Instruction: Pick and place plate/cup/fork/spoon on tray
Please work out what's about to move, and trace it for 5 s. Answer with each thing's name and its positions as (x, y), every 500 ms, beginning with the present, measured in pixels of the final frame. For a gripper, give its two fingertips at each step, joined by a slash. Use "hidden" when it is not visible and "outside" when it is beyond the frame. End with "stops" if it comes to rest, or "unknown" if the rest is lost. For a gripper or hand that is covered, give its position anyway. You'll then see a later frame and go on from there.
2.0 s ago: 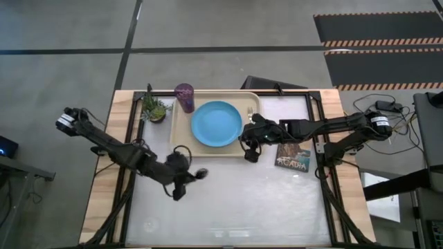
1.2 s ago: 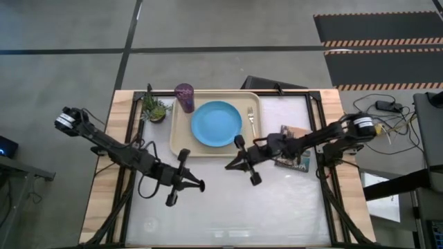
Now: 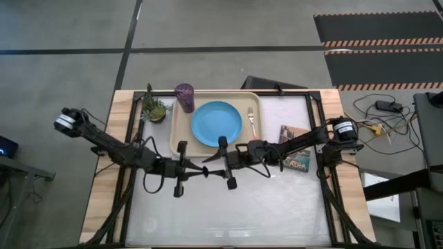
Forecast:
black spoon: (206, 172) (208, 168) (207, 166) (209, 160) (225, 139) (235, 130) (241, 130) (247, 129) stops
robot's left gripper: (206, 172)/(206, 172) (208, 168)/(208, 168) (208, 166)/(208, 168) (202, 158)/(202, 165) (187, 139)/(188, 146) (185, 137)/(186, 143) (182, 135)/(184, 141) stops
robot's right gripper: (204, 171)/(203, 162) (203, 168)/(203, 165) (204, 168)/(204, 168) (206, 163)/(206, 163) (219, 135)/(219, 135) (248, 121)/(248, 121) (248, 127)/(248, 127) (249, 130)/(249, 130) (246, 132)/(246, 132) (245, 131)/(247, 131) (246, 131)/(252, 130)

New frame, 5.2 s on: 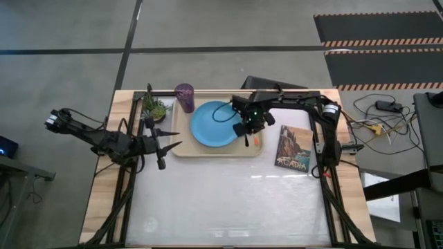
robot's left gripper: (180, 133)/(182, 140) (180, 134)/(182, 141) (181, 134)/(182, 141) (181, 134)/(182, 141) (181, 134)/(182, 141) (181, 134)/(182, 141) (181, 134)/(182, 141) (181, 134)/(182, 141) (183, 150)/(183, 156) (168, 147)/(168, 147) (166, 148)/(166, 149)
robot's right gripper: (250, 134)/(254, 133) (249, 134)/(249, 134) (251, 140)/(251, 140) (250, 140)/(250, 140) (247, 142)/(247, 142) (246, 142)/(246, 142) (254, 133)/(254, 133) (247, 133)/(247, 133) (245, 147)/(245, 147) (267, 146)/(267, 146) (279, 146)/(279, 146)

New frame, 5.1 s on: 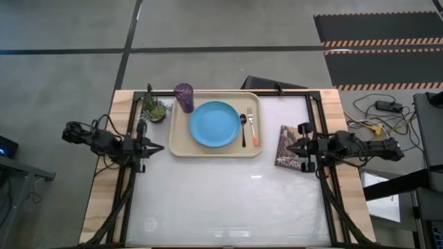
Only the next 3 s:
robot's left gripper: (166, 149)/(166, 149) (173, 149)/(173, 149) (174, 151)/(174, 151) stops

